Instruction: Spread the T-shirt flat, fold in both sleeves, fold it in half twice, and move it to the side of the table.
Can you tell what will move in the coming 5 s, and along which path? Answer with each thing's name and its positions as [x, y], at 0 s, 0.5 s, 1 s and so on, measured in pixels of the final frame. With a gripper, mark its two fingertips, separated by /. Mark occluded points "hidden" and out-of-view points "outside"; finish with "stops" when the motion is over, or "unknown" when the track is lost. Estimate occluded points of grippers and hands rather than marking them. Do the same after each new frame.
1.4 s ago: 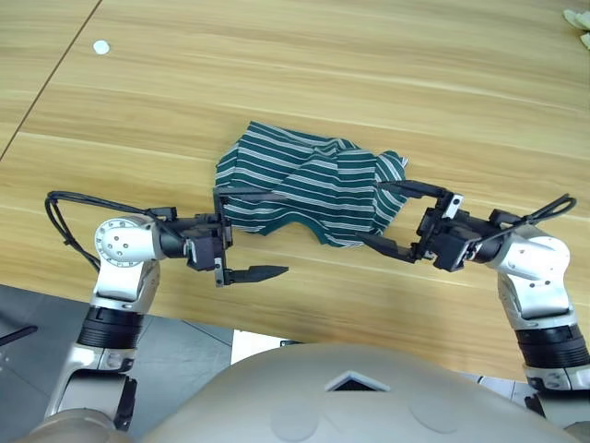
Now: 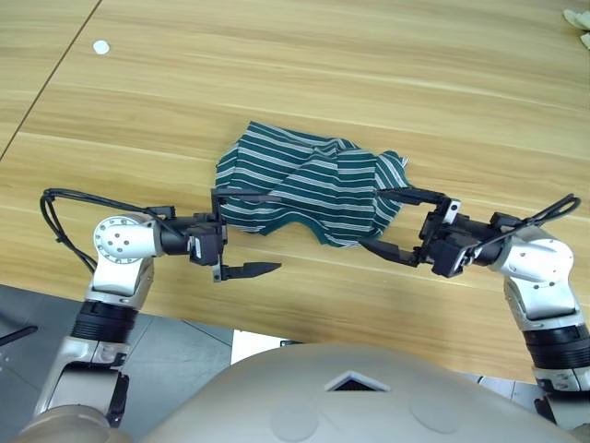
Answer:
green striped T-shirt: [312, 187] [312, 187] [312, 187] [312, 187] [312, 187] [312, 187] [312, 187] [300, 97] [324, 262] [336, 74] [328, 136]
left gripper: [281, 199]/[282, 265] [263, 197]/[264, 256] [245, 194]/[247, 247] [237, 195]/[239, 236] [237, 198]/[237, 222] [240, 211]/[239, 222] [242, 218]/[240, 221] [180, 9]/[184, 17] [224, 191]/[224, 196] outside [258, 225]/[256, 230]
right gripper: [376, 192]/[358, 240] [376, 194]/[366, 237] [376, 197]/[374, 235] [370, 205]/[370, 241] [360, 218]/[360, 253] [362, 232]/[361, 248] [365, 240]/[363, 245] [527, 46]/[524, 55] [443, 197]/[444, 204] outside [427, 174]/[425, 180]

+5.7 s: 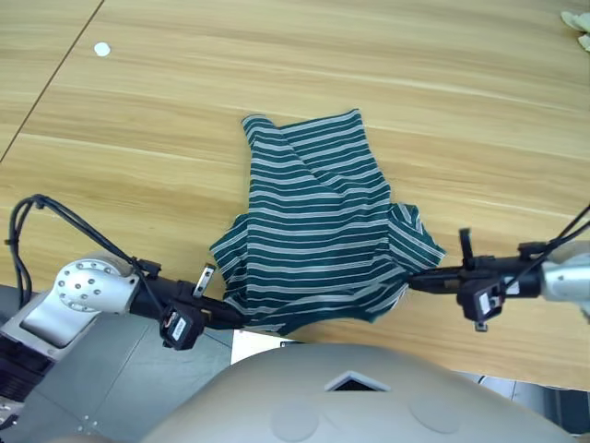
green striped T-shirt: [319, 231] [355, 212] [324, 242] [313, 32] [324, 189] [323, 194] [322, 199] stops
left gripper: [248, 317]/[246, 323] [242, 252]/[240, 258] [234, 153]/[232, 159] [208, 17]/[208, 24] [249, 269]/[247, 274] [247, 254]/[245, 273] [245, 238]/[243, 271] [239, 222]/[238, 268] [220, 205]/[220, 254] [210, 197]/[210, 241] [205, 210]/[203, 230]
right gripper: [407, 278]/[407, 283] [498, 248]/[499, 257] [411, 131]/[412, 138] [493, 52]/[492, 58] [400, 250]/[401, 256] [415, 232]/[415, 246] [430, 214]/[428, 236] [444, 198]/[440, 226] [449, 188]/[443, 218] stops

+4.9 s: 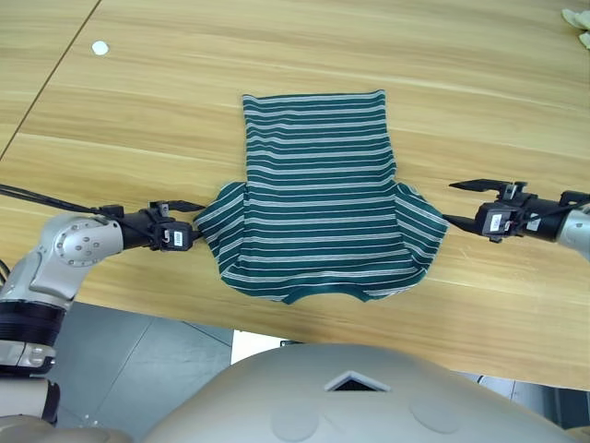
left gripper: [206, 208]/[204, 233] [200, 217]/[199, 221] [213, 213]/[212, 217] [233, 207]/[232, 212] [264, 197]/[264, 203] [276, 222]/[275, 236] [259, 194]/[262, 232] [255, 189]/[260, 238] [252, 185]/[259, 242] stops
right gripper: [448, 186]/[442, 216] [447, 186]/[441, 217] [447, 189]/[441, 218] [447, 191]/[440, 220] [445, 192]/[439, 221] [443, 192]/[438, 221] [477, 176]/[460, 230] [458, 190]/[450, 229] [443, 205]/[442, 227] [440, 218]/[440, 222] [428, 211]/[429, 217]

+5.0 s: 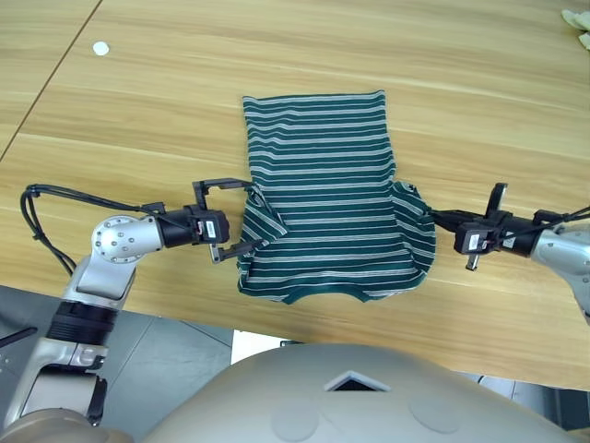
green striped T-shirt: [328, 201] [324, 199] [323, 199] [323, 199] [323, 199] [323, 199] [323, 199] [323, 199] [322, 199] [321, 203] [318, 218]
left gripper: [254, 185]/[264, 241] [254, 184]/[265, 241] [255, 184]/[265, 241] [243, 192]/[250, 248] [233, 204]/[237, 260] [239, 244]/[234, 296] [245, 252]/[243, 295] [250, 266]/[249, 291] [253, 279]/[252, 284] [253, 278]/[252, 283] [242, 289]/[241, 294]
right gripper: [428, 211]/[429, 217] [402, 213]/[403, 219] [382, 221]/[383, 227] [409, 200]/[407, 224] [432, 189]/[428, 227] [424, 240]/[429, 276] [412, 257]/[413, 287] [407, 270]/[407, 284] [405, 273]/[406, 279] [404, 274]/[405, 279] [409, 279]/[411, 285]

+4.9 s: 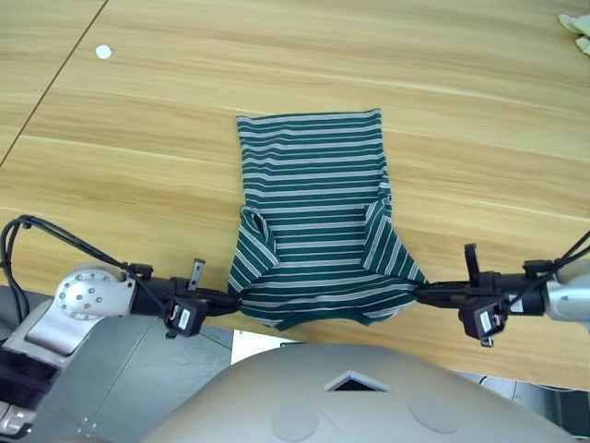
green striped T-shirt: [319, 221] [316, 204] [314, 186] [312, 169] [311, 165] [310, 162] [310, 162] [312, 164] [314, 185] [318, 198] [326, 201]
left gripper: [242, 301]/[242, 306] [241, 241]/[240, 246] [240, 180]/[239, 185] [239, 120]/[238, 125] [239, 121]/[238, 126] [237, 121]/[239, 128] [220, 109]/[232, 122] [168, 56]/[174, 66] [171, 39]/[191, 49] [239, 126]/[252, 159] [245, 135]/[258, 170]
right gripper: [411, 291]/[413, 296] [400, 233]/[401, 239] [389, 176]/[390, 182] [378, 119]/[378, 125] [371, 120]/[371, 126] [367, 114]/[367, 127] [377, 95]/[372, 137] [382, 131]/[380, 173] [367, 181]/[366, 229] [373, 157]/[369, 203] [402, 173]/[399, 214]

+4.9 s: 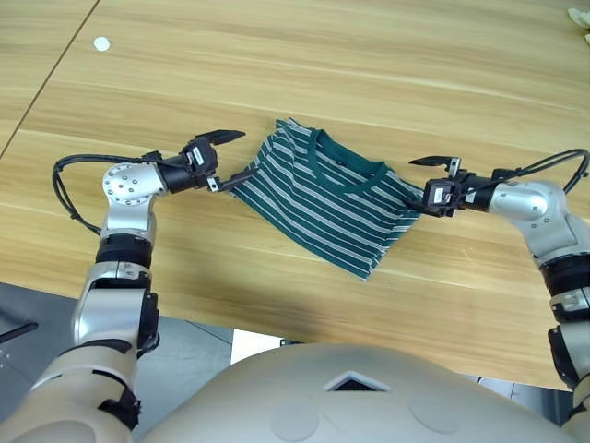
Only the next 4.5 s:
green striped T-shirt: [326, 198] [322, 211] [317, 208] [307, 194] [303, 188] [307, 196] [312, 209] [314, 218] stops
left gripper: [246, 134]/[259, 169] [242, 141]/[252, 175] [239, 136]/[249, 169] [253, 72]/[268, 111] [267, 36]/[287, 83] [269, 43]/[291, 90] [253, 106]/[268, 150] [230, 195]/[233, 237] [225, 229]/[220, 276] [245, 223]/[239, 272]
right gripper: [407, 162]/[404, 202] [382, 215]/[382, 259] [373, 224]/[372, 271] [361, 195]/[358, 238] [342, 140]/[340, 178] [352, 130]/[348, 166] [374, 148]/[367, 190] [386, 181]/[379, 227] [367, 267]/[375, 307] [356, 256]/[359, 299]

